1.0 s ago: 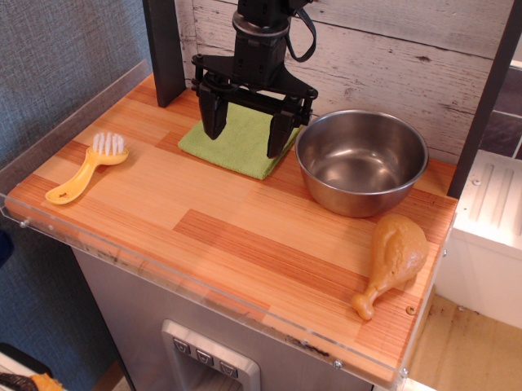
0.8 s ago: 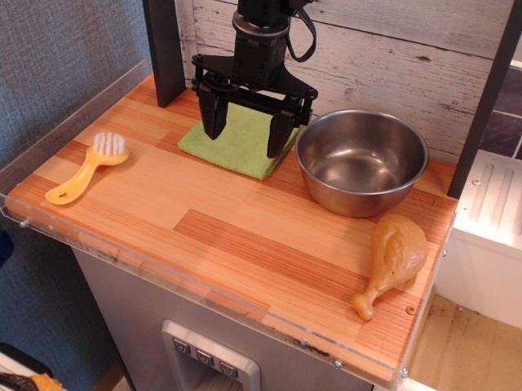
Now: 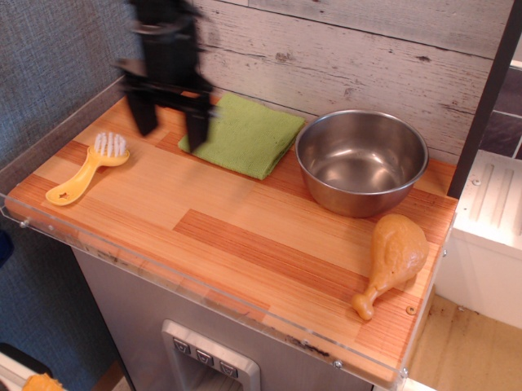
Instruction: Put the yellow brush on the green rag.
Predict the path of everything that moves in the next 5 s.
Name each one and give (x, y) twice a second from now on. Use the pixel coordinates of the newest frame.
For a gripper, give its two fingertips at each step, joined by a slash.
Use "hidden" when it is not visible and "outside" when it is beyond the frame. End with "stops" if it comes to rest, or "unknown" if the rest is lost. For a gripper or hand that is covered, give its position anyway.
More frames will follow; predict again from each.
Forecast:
yellow brush: (89, 168) (89, 168) (89, 168) (89, 168) (89, 168) (90, 164) (126, 163) (185, 121) (231, 109) (232, 128) (232, 130)
black robot gripper: (147, 134)/(195, 150) (84, 145)/(128, 161) (59, 167)/(102, 183) (56, 174)/(96, 191) (60, 178)/(97, 194) (72, 175)/(95, 186) (111, 172)/(133, 181) (168, 132)/(192, 139) (214, 122)/(237, 129) (190, 126)/(226, 133) (151, 132)/(200, 144)

